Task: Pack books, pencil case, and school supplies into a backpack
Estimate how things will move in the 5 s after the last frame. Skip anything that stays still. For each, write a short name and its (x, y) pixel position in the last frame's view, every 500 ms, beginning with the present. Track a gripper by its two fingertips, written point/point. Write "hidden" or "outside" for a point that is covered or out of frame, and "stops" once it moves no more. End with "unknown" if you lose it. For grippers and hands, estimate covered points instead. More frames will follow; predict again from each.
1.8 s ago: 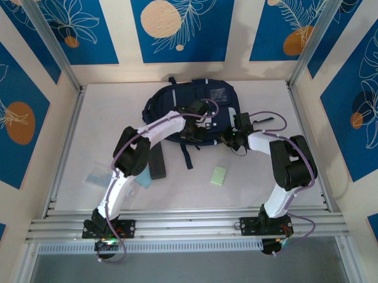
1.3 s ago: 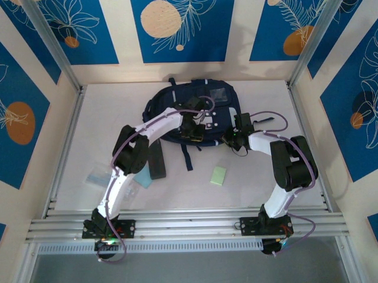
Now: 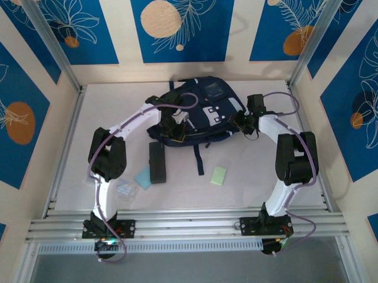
navy backpack: (197, 112) (201, 113) (204, 113) (207, 114) (208, 117) (201, 120) (198, 120) (198, 119) (200, 119) stops
left gripper: (180, 141)/(178, 141) (196, 133)/(194, 133) (194, 137)/(192, 138) (185, 138)/(183, 139) (181, 137)/(180, 138) (195, 145)/(194, 146) (201, 143)/(200, 145) (202, 145)/(200, 147) (195, 146)/(194, 147) (178, 138)/(177, 139) (169, 129)/(168, 131)
right gripper: (232, 121)/(233, 123) (212, 127)/(219, 138) (206, 129)/(209, 136) (212, 132)/(213, 134) (224, 131)/(225, 133) (232, 122)/(236, 127) (227, 129)/(235, 139) (218, 145)/(224, 153) (220, 147)/(222, 149) stops

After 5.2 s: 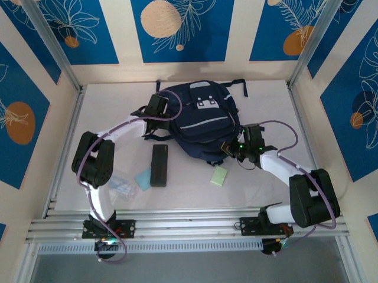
black pencil case: (159, 166) (159, 166) (159, 166) (159, 166) (163, 158) (174, 144) (192, 136) (210, 129) (225, 124) (234, 125) (241, 126)
left gripper: (167, 127)/(166, 128) (170, 138)/(161, 140) (173, 149)/(156, 152) (173, 157)/(152, 159) (173, 151)/(154, 153) (179, 138)/(162, 142) (184, 134)/(169, 139) (189, 129)/(176, 137) (196, 129)/(184, 137) (203, 135)/(193, 141) (208, 136)/(199, 141)
right gripper: (221, 147)/(223, 149) (218, 142)/(226, 148) (215, 137)/(229, 148) (213, 134)/(230, 147) (204, 139)/(217, 149) (196, 144)/(202, 150) (205, 142)/(209, 147) (213, 140)/(216, 144) (221, 139)/(223, 142) (228, 139)/(230, 142) (235, 139)/(236, 143)

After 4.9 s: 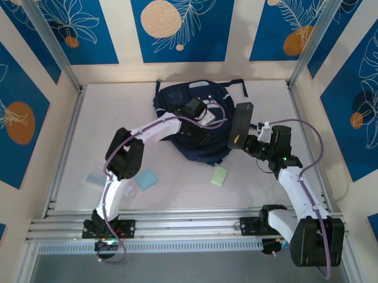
black pencil case: (241, 126) (242, 128) (243, 130) (223, 127) hidden hidden hidden hidden hidden hidden hidden
left gripper: (209, 139)/(200, 145) (203, 123)/(198, 127) (198, 107)/(197, 109) (200, 103)/(199, 105) (201, 100)/(200, 103) (201, 101)/(200, 103) (197, 105)/(194, 110) (181, 125)/(169, 133) (148, 153)/(131, 165) (126, 169)/(106, 190) (121, 174)/(103, 194)
right gripper: (234, 139)/(236, 143) (235, 140)/(237, 144) (236, 141)/(237, 145) (211, 133)/(213, 136) (195, 121)/(197, 125) (196, 122)/(200, 130) (203, 129)/(213, 141) (207, 137)/(223, 148) (204, 139)/(220, 150) stops

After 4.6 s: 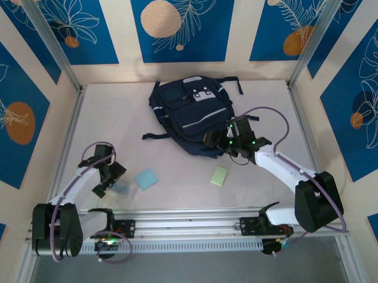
clear plastic stationery pouch: (112, 183) (112, 184) (111, 185) (114, 161) (148, 142) (165, 145) (162, 152) (162, 152) (162, 151) (168, 144) (173, 137)
left gripper: (122, 172)/(102, 195) (120, 174)/(103, 193) (118, 177)/(105, 192) (121, 154)/(113, 164) (144, 140)/(136, 149) (161, 136)/(150, 147) (162, 140)/(148, 152) (162, 143)/(149, 151) (158, 141)/(151, 146) (165, 132)/(160, 136) (171, 122)/(168, 126)
right gripper: (204, 139)/(220, 150) (204, 139)/(220, 150) (204, 139)/(220, 150) (200, 139)/(213, 149) (185, 144)/(196, 150) (176, 147)/(187, 151) (177, 147)/(188, 152) (178, 147)/(189, 152) (179, 147)/(190, 152) (178, 146)/(189, 150) (177, 144)/(187, 149)

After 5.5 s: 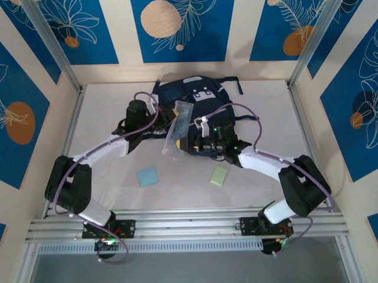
navy backpack: (193, 114) (193, 114) (193, 114) (193, 114) (193, 114) (193, 114) (193, 114) (195, 115) (200, 118) stops
clear plastic stationery pouch: (178, 130) (183, 132) (189, 134) (211, 133) (233, 132) (246, 131) (247, 132) (249, 132) (234, 127) hidden hidden
left gripper: (178, 113)/(177, 116) (183, 113)/(178, 121) (187, 114)/(180, 126) (196, 121)/(188, 130) (204, 128)/(195, 135) (207, 134)/(200, 138) (204, 135)/(201, 137) (204, 125)/(203, 127) (209, 111)/(208, 114) (209, 110)/(208, 113) (206, 109)/(205, 111)
right gripper: (177, 143)/(186, 147) (183, 141)/(189, 145) (190, 140)/(191, 143) (210, 139)/(212, 142) (231, 138)/(232, 141) (242, 138)/(244, 141) (244, 138)/(245, 141) (245, 137)/(247, 140) (231, 130)/(233, 133) (214, 122)/(215, 125) (205, 120)/(209, 125)

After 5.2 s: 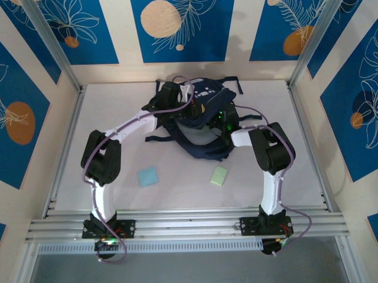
navy backpack: (198, 117) (198, 117) (197, 117) (197, 117) (197, 117) (197, 117) (197, 117) (197, 117) (196, 116) (191, 116) (190, 116)
left gripper: (204, 108)/(203, 110) (195, 113)/(192, 116) (185, 117)/(182, 122) (176, 120)/(172, 127) (173, 117)/(168, 124) (171, 120)/(167, 125) (171, 125)/(169, 128) (169, 124)/(168, 126) (169, 130)/(168, 132) (181, 143)/(180, 145) (200, 149)/(198, 151)
right gripper: (204, 119)/(208, 126) (209, 124)/(217, 135) (213, 129)/(226, 144) (217, 133)/(232, 151) (214, 132)/(229, 149) (213, 131)/(228, 149) (213, 131)/(228, 149) (212, 131)/(227, 147) (210, 130)/(224, 146) stops

